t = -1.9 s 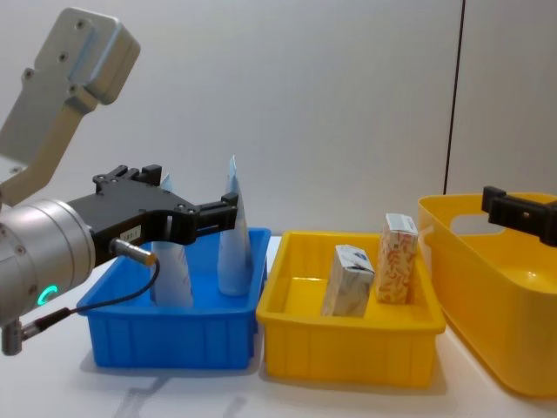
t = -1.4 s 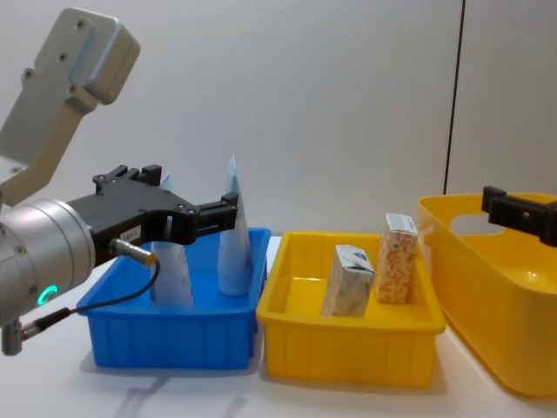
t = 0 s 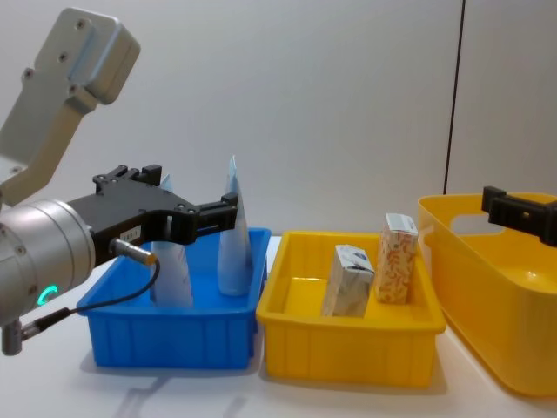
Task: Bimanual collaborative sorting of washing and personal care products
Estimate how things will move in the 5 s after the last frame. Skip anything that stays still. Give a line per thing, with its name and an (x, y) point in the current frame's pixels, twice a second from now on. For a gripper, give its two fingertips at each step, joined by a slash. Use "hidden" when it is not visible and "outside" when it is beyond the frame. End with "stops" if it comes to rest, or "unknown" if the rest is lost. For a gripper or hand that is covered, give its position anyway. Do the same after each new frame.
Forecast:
light blue and white tube with red logo: (171, 250) (171, 250) (171, 250) (171, 250) (171, 250) (171, 250) (174, 249) (176, 249) (176, 248) (186, 203) (198, 148)
left gripper: (155, 177)/(233, 211) (133, 190)/(211, 217) (111, 203)/(189, 223) (103, 221)/(179, 234) (110, 233)/(180, 242) (125, 234)/(190, 238) (143, 236)/(203, 238) (154, 239)/(203, 240) (173, 239)/(196, 240) (188, 194)/(206, 194) (202, 138)/(220, 135)

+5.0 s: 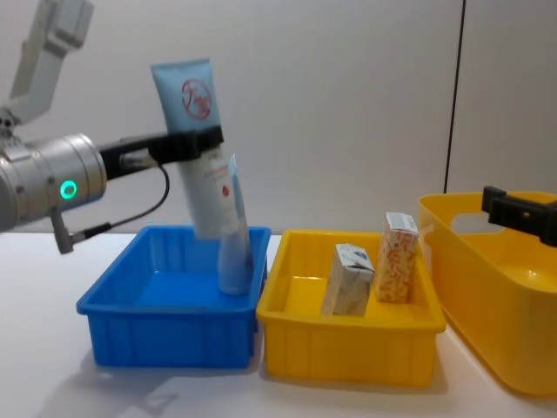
light blue and white tube with red logo: (198, 148) (248, 116) (312, 134) (335, 140) (341, 142) (343, 143) (344, 144) (344, 144) (344, 144) (342, 144) (352, 143)
left gripper: (202, 138)/(220, 135) (257, 104)/(274, 99) (322, 121)/(339, 117) (346, 127)/(362, 123) (352, 128)/(368, 124) (355, 129)/(372, 125) (356, 130)/(372, 125) (356, 130)/(372, 125) (356, 130)/(372, 125) (353, 130)/(375, 125) (339, 131)/(387, 122)
right gripper: (487, 201)/(555, 186) (487, 201)/(555, 186) (487, 201)/(555, 186) (481, 199)/(555, 185) (429, 189)/(504, 175) (383, 194)/(455, 174) (345, 205)/(413, 177) (317, 209)/(383, 180) (311, 209)/(363, 184) (318, 205)/(347, 191) (333, 202)/(353, 190)

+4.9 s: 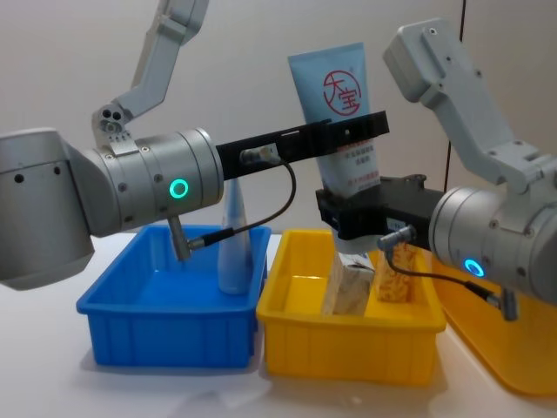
light blue and white tube with red logo: (340, 147) (398, 127) (455, 106) (532, 71) (555, 103) (555, 143) (555, 162) (555, 227) (555, 275) (552, 274) (550, 273)
left gripper: (340, 132)/(386, 122) (335, 131)/(389, 122) (329, 131)/(392, 121) stops
right gripper: (321, 206)/(341, 194) (378, 184)/(398, 173) (435, 162)/(455, 153) (507, 128)/(527, 121) (541, 148)/(554, 141) (552, 178)/(555, 171) (547, 188)/(555, 181) (533, 189)/(555, 182) (523, 182)/(555, 174) (520, 164)/(555, 157) (517, 127)/(555, 124)

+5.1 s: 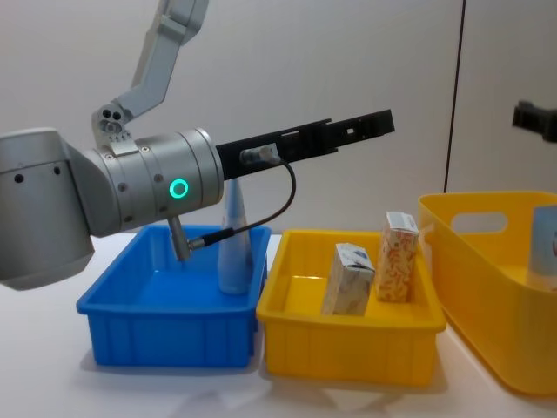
left gripper: (328, 131)/(393, 121) (324, 138)/(386, 129) (276, 171)/(341, 172) (225, 183)/(295, 200) (179, 183)/(254, 211) (156, 177)/(234, 211) stops
right gripper: (517, 115)/(555, 113) (520, 49)/(555, 53) (513, 85)/(555, 85) (495, 165)/(555, 154) (487, 201)/(555, 186) (485, 202)/(555, 188) (467, 212)/(547, 198) (422, 234)/(500, 220) (375, 254)/(447, 242) (338, 266)/(400, 254) (319, 276)/(377, 263)

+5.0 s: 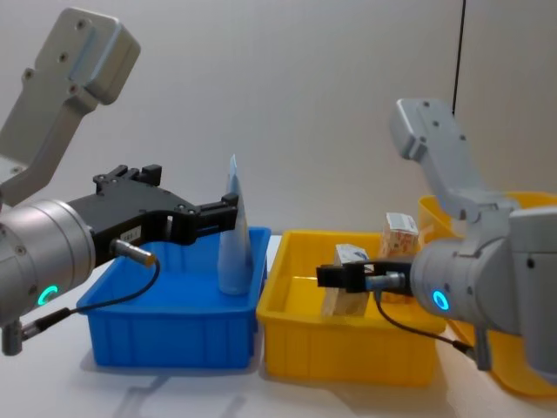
white and gray patterned carton: (346, 286) (346, 286) (346, 286) (343, 283) (341, 261) (366, 177) (432, 91) (510, 30) hidden hidden hidden
right gripper: (319, 276)/(377, 263) (312, 281)/(367, 269) (322, 281)/(363, 271) (330, 278)/(361, 270) (336, 252)/(363, 245) (365, 170)/(392, 163) (437, 82)/(465, 75) (520, 19)/(547, 13) outside outside outside

